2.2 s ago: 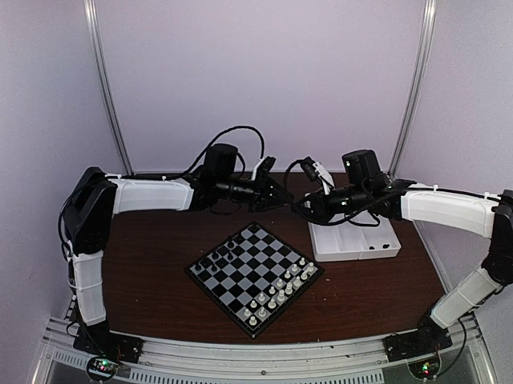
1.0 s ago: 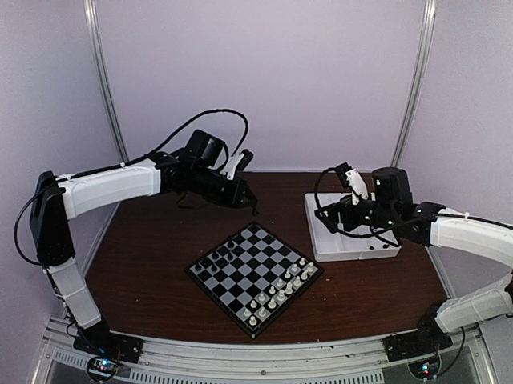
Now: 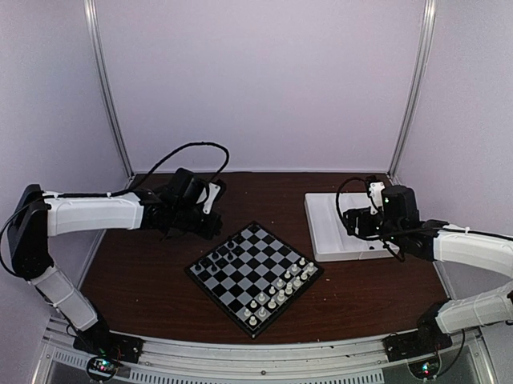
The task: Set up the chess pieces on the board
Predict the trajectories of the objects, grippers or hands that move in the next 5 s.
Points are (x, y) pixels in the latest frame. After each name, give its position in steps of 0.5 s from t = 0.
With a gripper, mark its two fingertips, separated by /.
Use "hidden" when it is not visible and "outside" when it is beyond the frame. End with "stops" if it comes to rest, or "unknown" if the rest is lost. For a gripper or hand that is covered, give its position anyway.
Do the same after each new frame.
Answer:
black chess pawn: (219, 236) (224, 240) (230, 245) (233, 247) (235, 248) stops
left gripper: (216, 236)/(221, 232) (221, 240)/(226, 236) (227, 243)/(231, 240) (229, 245)/(233, 241) (231, 246)/(235, 243) (229, 239)/(234, 234) (221, 224)/(228, 215) (215, 217)/(223, 207) stops
right gripper: (350, 234)/(343, 214) (350, 234)/(343, 214) (349, 234)/(343, 214) (349, 234)/(343, 214) (349, 234)/(342, 214) (354, 226)/(349, 207) (364, 210)/(364, 194) (372, 205)/(371, 195) (372, 208)/(361, 199) (371, 211)/(362, 204) (370, 211)/(364, 207)

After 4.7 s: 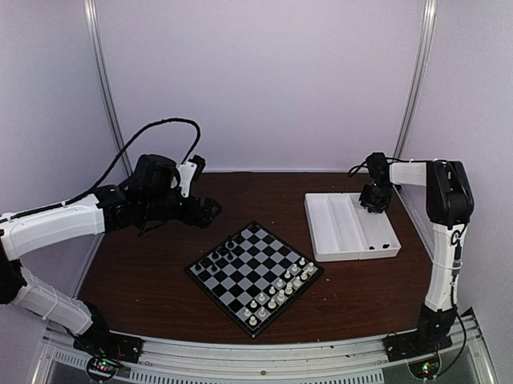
black chess knight: (370, 210) (369, 209) (368, 207) (370, 204) (356, 223) (345, 240) (345, 242) (343, 239) (341, 237) (339, 236) (340, 227)
left gripper: (214, 218)/(222, 208) (215, 217)/(223, 207) (214, 217)/(222, 207) (212, 217)/(220, 206) (229, 210)/(237, 201) (243, 204)/(251, 197) (244, 206)/(252, 200) (243, 208)/(251, 202) (242, 210)/(250, 204) (243, 211)/(251, 205) (258, 218)/(266, 211)
right gripper: (371, 212)/(362, 206) (369, 211)/(365, 207) (369, 209)/(365, 206) (370, 206)/(366, 203) (356, 213)/(352, 211) (345, 223)/(340, 220) (349, 242)/(346, 236) (346, 241)/(343, 236) (343, 238)/(339, 235) (340, 236)/(336, 232) (340, 226)/(337, 223)

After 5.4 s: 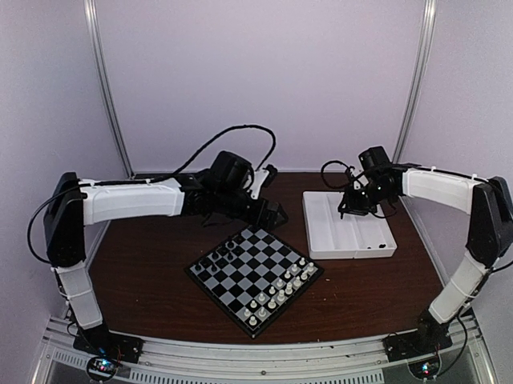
black chess knight: (341, 215) (330, 215) (323, 217) (320, 218) (318, 219) (318, 221) (318, 222) (318, 221) (318, 221) (313, 223) (290, 226)
left gripper: (279, 226)/(288, 219) (306, 238)/(315, 229) (313, 232)/(321, 223) (318, 228)/(320, 220) (322, 225)/(316, 218) (319, 223)/(317, 219) (319, 223)/(317, 220) (320, 222)/(317, 219) (319, 222)/(317, 218) (314, 224)/(312, 220) (289, 228)/(290, 224)
right gripper: (341, 213)/(339, 210) (330, 212)/(328, 209) (323, 214)/(322, 210) (321, 216)/(319, 212) (320, 218)/(318, 214) (319, 220)/(318, 216) (319, 220)/(318, 216) (321, 219)/(320, 213) (322, 220)/(322, 209) (331, 218)/(324, 204) (343, 216)/(328, 203)

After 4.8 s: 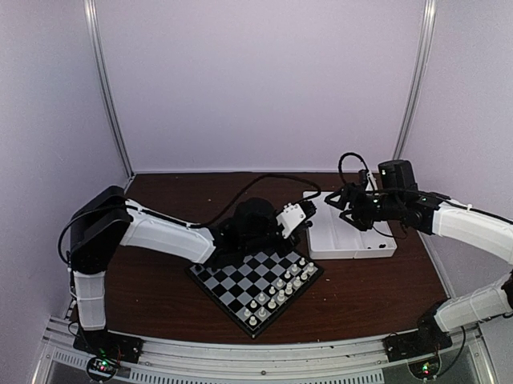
black chess knight: (309, 225) (270, 226) hidden hidden (239, 279) (236, 278) hidden hidden hidden hidden hidden
left gripper: (309, 226)/(309, 222) (266, 232)/(269, 228) (238, 267)/(242, 264) (237, 275)/(242, 273) (237, 281)/(241, 279) (234, 280)/(239, 278) (224, 281)/(229, 277) (227, 277)/(233, 273) (238, 271)/(243, 266) (235, 277)/(240, 273) (235, 281)/(240, 276)
right gripper: (340, 216)/(325, 200) (345, 215)/(331, 206) (344, 218)/(330, 210) (344, 222)/(330, 213) (344, 224)/(330, 215) (344, 224)/(330, 215) (346, 223)/(331, 213) (349, 228)/(339, 215) (354, 236)/(350, 218) (355, 231)/(352, 213) (358, 229)/(354, 211)

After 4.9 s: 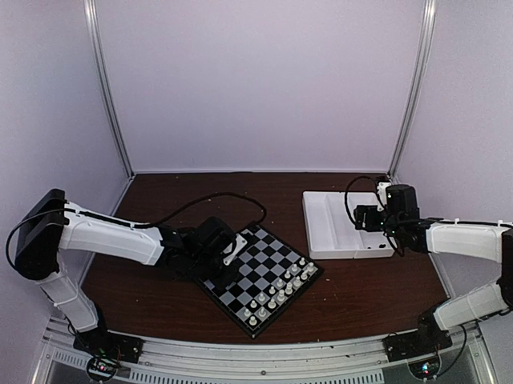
left gripper: (235, 281)/(240, 276) (235, 281)/(240, 277) (238, 271)/(243, 266) (244, 248)/(249, 244) (248, 233)/(253, 229) stops

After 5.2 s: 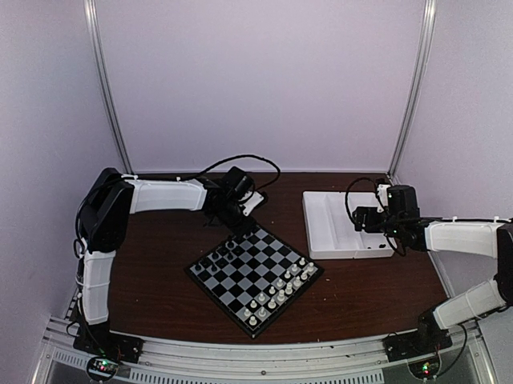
white compartment tray: (348, 226) (348, 226) (348, 226) (348, 226) (348, 226) (348, 226) (349, 224) (357, 214) (361, 213) (368, 223) (371, 232)
black chess pawn: (369, 248) (369, 248) (369, 248) (369, 248) (369, 248) (369, 248) (370, 247) (375, 234) (381, 228) hidden hidden
black chess pawn: (382, 246) (382, 246) (382, 246) (382, 246) (382, 246) (382, 246) (384, 245) (394, 237) hidden hidden hidden
left gripper: (245, 232)/(255, 227) (245, 231)/(256, 225) (243, 219)/(254, 211) (240, 205)/(252, 196) (240, 210)/(252, 199) (238, 212)/(251, 200) (235, 214)/(248, 202) (237, 215)/(250, 203) (240, 213)/(253, 201) stops
right gripper: (357, 230)/(353, 212) (357, 230)/(353, 212) (366, 224)/(362, 207) (376, 216)/(373, 202) (383, 227)/(367, 226) (365, 225)/(355, 225) (357, 225)/(352, 220) (365, 214)/(361, 211) (369, 213)/(366, 211) (375, 221)/(373, 220) (378, 229)/(375, 227)

